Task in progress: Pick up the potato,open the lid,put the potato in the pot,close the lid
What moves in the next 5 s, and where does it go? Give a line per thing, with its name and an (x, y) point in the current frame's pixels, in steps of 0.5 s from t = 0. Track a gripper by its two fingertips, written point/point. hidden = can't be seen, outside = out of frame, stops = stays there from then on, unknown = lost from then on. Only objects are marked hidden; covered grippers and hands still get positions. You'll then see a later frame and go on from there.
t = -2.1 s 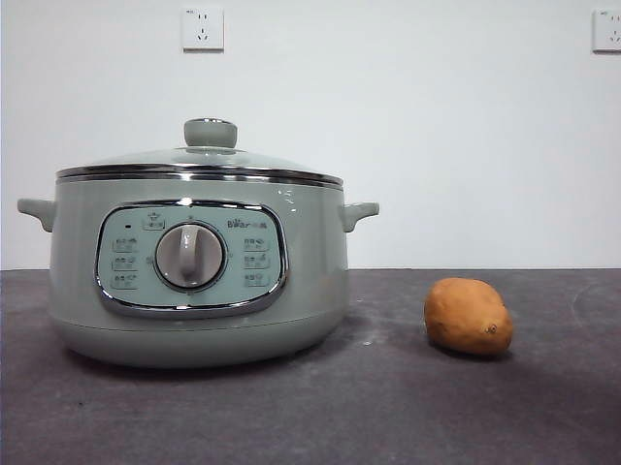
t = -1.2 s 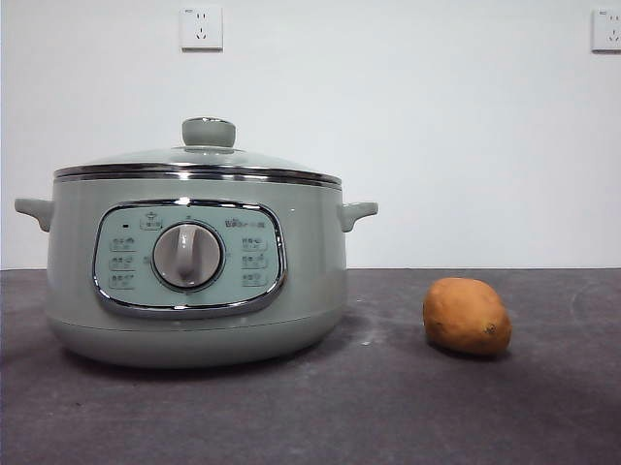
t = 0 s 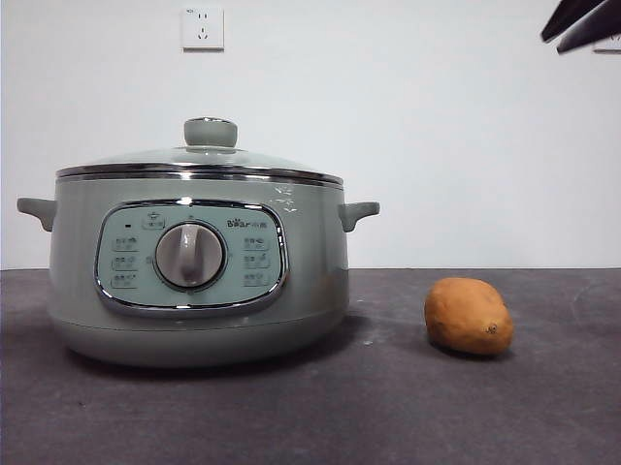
potato: (469, 316) (469, 316) (469, 316) (488, 277) (519, 195) (533, 167) (471, 93) (363, 68) (242, 193) hidden hidden
left gripper: outside (51, 19)/(55, 12) (65, 18)/(69, 10) (75, 33)/(98, 11) (134, 88)/(188, 57) (191, 141)/(246, 131) outside outside outside outside outside
right gripper: (543, 40)/(559, 52) (461, 95)/(550, 137) (416, 275)/(515, 289) (441, 276)/(523, 276) (467, 195)/(557, 196) (480, 166)/(574, 168) (425, 86)/(509, 96) (325, 58)/(393, 73) (210, 192)/(264, 198) (183, 245)/(239, 251) (233, 151)/(310, 163)

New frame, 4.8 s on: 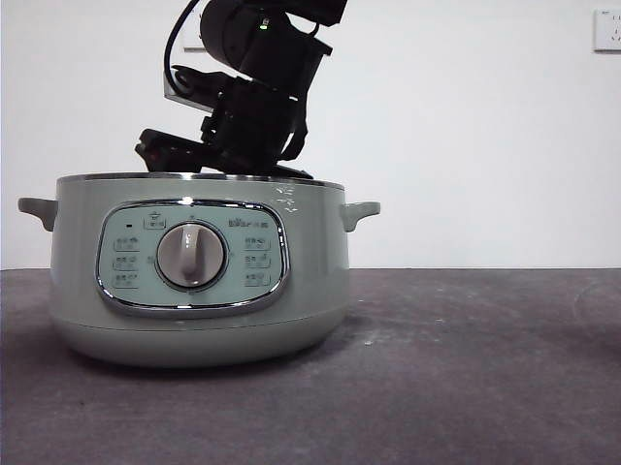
glass pot lid with knob: hidden (112, 12) (181, 120) (196, 150) stops
left gripper: outside outside (176, 90)/(230, 92) (194, 133)/(245, 133) (194, 142)/(246, 140) (192, 142)/(259, 139) outside outside outside outside outside
right gripper: (171, 240)/(249, 251) (337, 1)/(412, 16) outside outside outside outside outside outside outside outside outside

